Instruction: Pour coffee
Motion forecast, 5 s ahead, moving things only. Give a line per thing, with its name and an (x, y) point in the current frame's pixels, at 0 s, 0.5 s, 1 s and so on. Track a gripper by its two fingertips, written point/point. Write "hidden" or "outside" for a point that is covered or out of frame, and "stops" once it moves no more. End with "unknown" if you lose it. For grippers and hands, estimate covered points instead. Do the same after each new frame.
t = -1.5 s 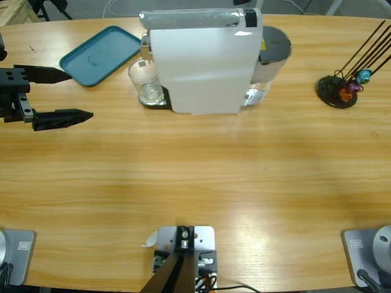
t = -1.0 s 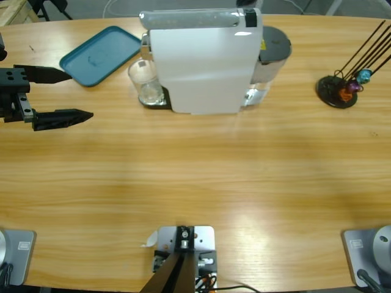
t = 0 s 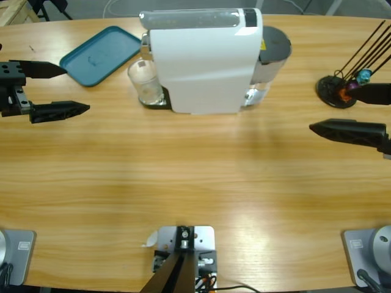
robot's left gripper: (46, 64)/(66, 101) (49, 65)/(68, 104) (49, 65)/(68, 104) (47, 67)/(65, 104) (45, 67)/(64, 101) (45, 67)/(64, 101) (45, 67)/(64, 101) (47, 68)/(66, 102) (49, 69)/(68, 103) (42, 66)/(64, 102) (68, 49)/(84, 86)
robot's right gripper: (332, 132)/(365, 99) (325, 145)/(350, 106) (330, 144)/(353, 105) (329, 144)/(352, 104) (327, 145)/(350, 105) (323, 145)/(347, 105) (320, 144)/(345, 105) (321, 144)/(345, 105) (322, 140)/(347, 101) (320, 139)/(345, 101) (333, 151)/(357, 110)

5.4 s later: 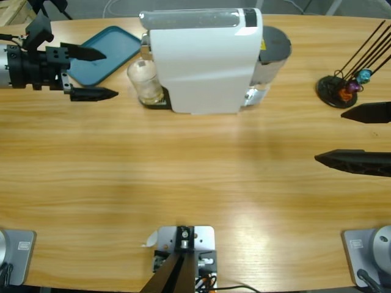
clear glass cup: (146, 82) (146, 82) (146, 82) (146, 82) (146, 82) (146, 80) (124, 66) (77, 33) (76, 33) (87, 41) (93, 47)
robot's left gripper: (94, 48)/(104, 86) (111, 48)/(120, 83) (122, 48)/(131, 82) (132, 49)/(139, 81) (135, 57)/(139, 73) (136, 64)/(136, 64) (111, 52)/(111, 52) (51, 8)/(51, 8) (79, 23)/(79, 23) (80, 30)/(82, 31) (68, 30)/(95, 43)
robot's right gripper: (340, 158)/(363, 116) (335, 151)/(359, 111) (335, 151)/(359, 110) (335, 150)/(359, 110) (335, 148)/(361, 108) (336, 146)/(362, 107) (339, 138)/(367, 98) (341, 139)/(370, 99) (344, 135)/(373, 95) stops

